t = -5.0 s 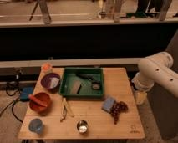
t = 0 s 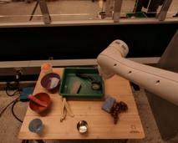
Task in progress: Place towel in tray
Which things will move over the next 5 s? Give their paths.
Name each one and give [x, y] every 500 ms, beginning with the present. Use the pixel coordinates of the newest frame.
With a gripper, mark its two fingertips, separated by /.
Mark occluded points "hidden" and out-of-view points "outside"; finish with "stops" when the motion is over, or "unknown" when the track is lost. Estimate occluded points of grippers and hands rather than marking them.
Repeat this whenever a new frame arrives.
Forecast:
robot's right gripper: [104, 80]/[99, 73] [101, 75]/[100, 74] [99, 74]/[98, 73] [98, 73]/[97, 72] [98, 73]/[97, 72] [97, 73]/[96, 72] [90, 71]/[89, 70] [70, 70]/[69, 69] [51, 72]/[50, 71] [49, 74]/[48, 74] [58, 77]/[50, 73]

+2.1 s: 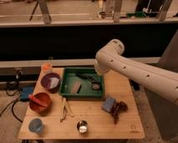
robot's right gripper: [97, 73]/[97, 72] [97, 73]/[96, 72] [85, 70]/[84, 70] [65, 70]/[64, 69] [48, 72]/[47, 72] [51, 74]/[49, 73] [59, 78]/[49, 72] [59, 80]/[45, 72] [57, 82]/[43, 74] stops

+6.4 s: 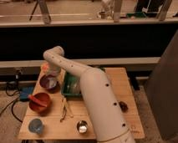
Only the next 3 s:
robot's right gripper: [59, 85]/[46, 77] [58, 81]/[43, 73] [53, 81]/[44, 76] [54, 82]/[45, 79] [58, 84]/[43, 78] [54, 84]/[45, 81] [54, 85]/[46, 82]

